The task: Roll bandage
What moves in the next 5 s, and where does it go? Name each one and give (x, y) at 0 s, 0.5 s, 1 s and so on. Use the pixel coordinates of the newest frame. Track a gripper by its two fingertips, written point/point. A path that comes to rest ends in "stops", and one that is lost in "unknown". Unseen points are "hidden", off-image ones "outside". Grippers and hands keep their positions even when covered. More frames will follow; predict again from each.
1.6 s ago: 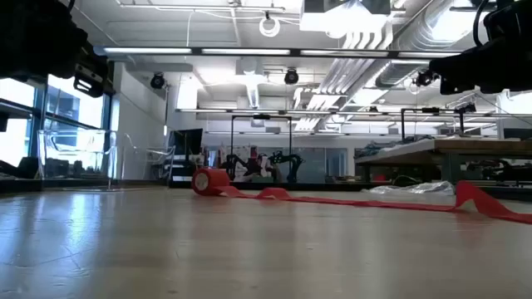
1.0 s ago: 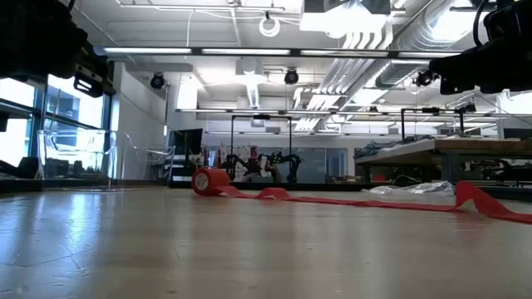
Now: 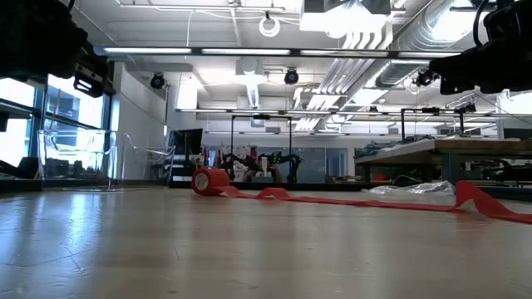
red bandage roll with loose strip: (352, 202) (352, 202) (352, 202) (352, 202) (352, 202) (352, 202) (357, 202) (360, 202) (359, 199) (314, 151) (269, 103)
left gripper: (96, 96)/(112, 91) (113, 85)/(147, 76) (130, 74)/(181, 61) (147, 64)/(216, 46) (168, 128)/(200, 135) (186, 168)/(201, 174) (212, 184)/(216, 176) (221, 176)/(226, 170) (225, 145)/(231, 140) outside outside

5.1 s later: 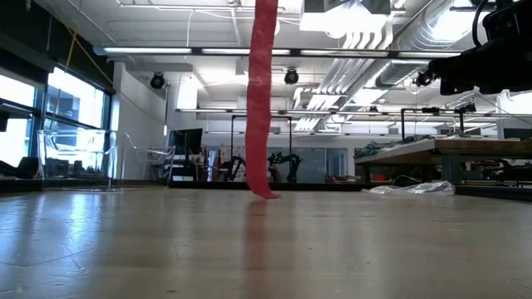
red bandage roll with loose strip: (260, 93) (267, 95) (274, 97) (275, 99) (272, 100) (269, 101) (276, 101) (282, 100) (289, 98) (302, 90) (280, 92)

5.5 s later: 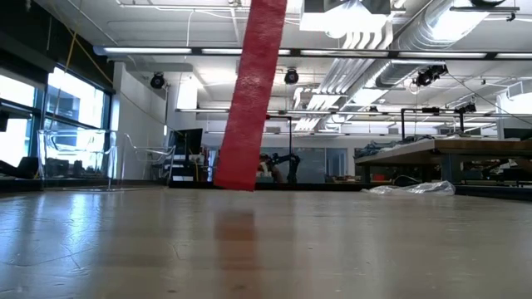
red bandage roll with loose strip: (252, 96) (272, 93) (293, 90) (293, 87) (289, 84) (285, 81) (266, 82) (243, 84) (242, 82) (254, 79) (248, 62)

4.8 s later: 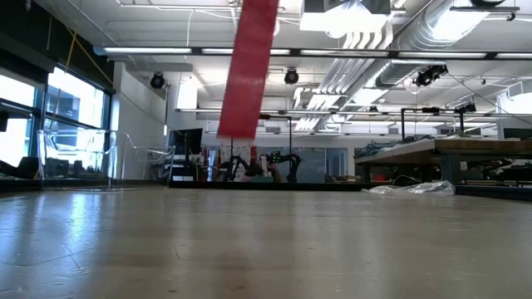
red bandage roll with loose strip: (248, 70) (249, 50) (303, 48) (276, 56) (300, 63) hidden hidden hidden (200, 6) (334, 28) hidden

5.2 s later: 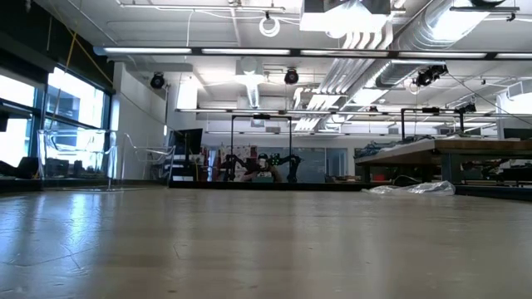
red bandage roll with loose strip: hidden (182, 29) (313, 47) (329, 32) (346, 17) hidden hidden hidden hidden (416, 26) (236, 80)

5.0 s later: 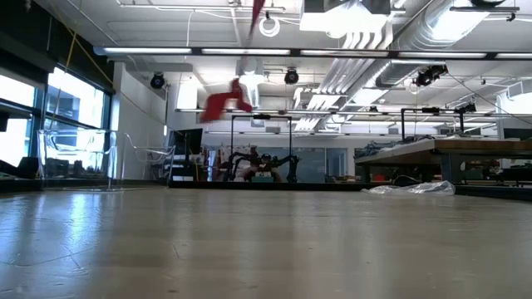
red bandage roll with loose strip: (236, 80) (253, 63) (281, 53) (281, 56) (273, 59) (291, 64) (291, 64) (290, 64) (290, 65) (291, 66) (296, 66)

